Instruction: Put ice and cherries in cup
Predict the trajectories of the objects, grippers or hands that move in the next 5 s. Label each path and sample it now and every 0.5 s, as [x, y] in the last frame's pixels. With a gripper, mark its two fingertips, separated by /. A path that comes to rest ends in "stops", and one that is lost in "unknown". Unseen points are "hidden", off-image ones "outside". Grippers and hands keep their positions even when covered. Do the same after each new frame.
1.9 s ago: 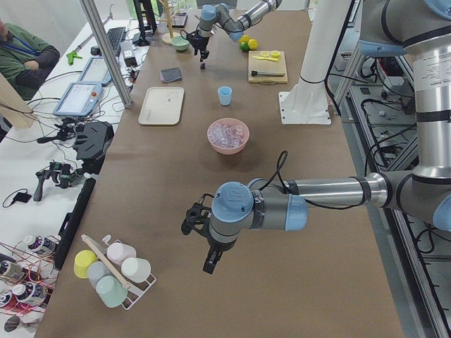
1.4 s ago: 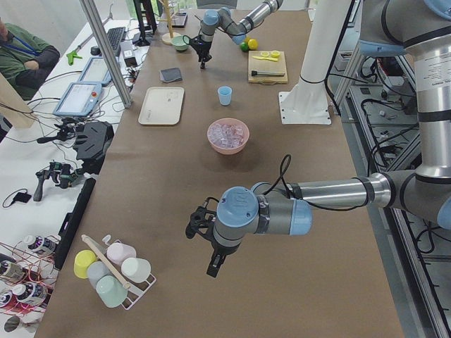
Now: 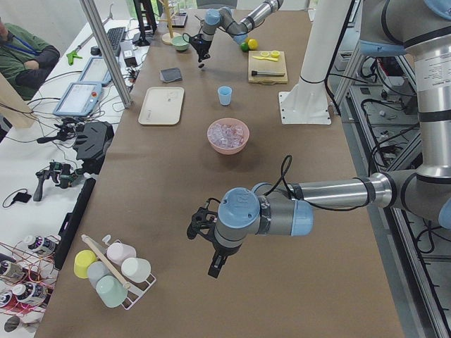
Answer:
dark cherries: [202, 66] [209, 71] [217, 77] [222, 80] [223, 82] [224, 83] [225, 85] [226, 87] [226, 90] hidden hidden
robot's right gripper: [200, 62]/[200, 62] [203, 66]/[203, 66] [215, 76]/[215, 76] [225, 77]/[225, 77] [228, 80]/[228, 80] [226, 80]/[226, 80] [225, 81]/[225, 81] [226, 84]/[226, 84] [228, 86]/[228, 86] [226, 87]/[227, 84] [224, 85]/[226, 77]

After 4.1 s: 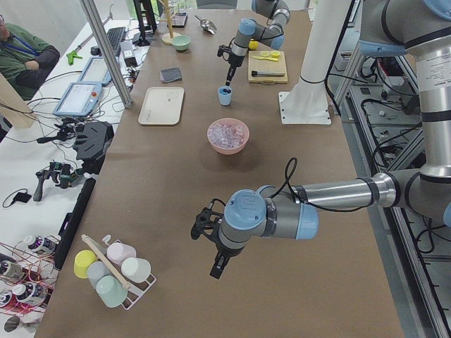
robot's left gripper: [216, 270]/[229, 244] [216, 270]/[229, 245] [219, 272]/[228, 245] [218, 255]/[219, 228] [214, 241]/[217, 216] [214, 242]/[222, 219] [219, 246]/[227, 223] [219, 246]/[227, 222] [219, 246]/[228, 222] [220, 247]/[228, 223] [222, 250]/[230, 226]
robot's right gripper: [228, 86]/[228, 86] [225, 87]/[227, 83] [222, 83]/[223, 75] [214, 67]/[215, 59] [211, 36]/[209, 29] [220, 10]/[217, 3] [234, 5]/outside [239, 4]/outside stops

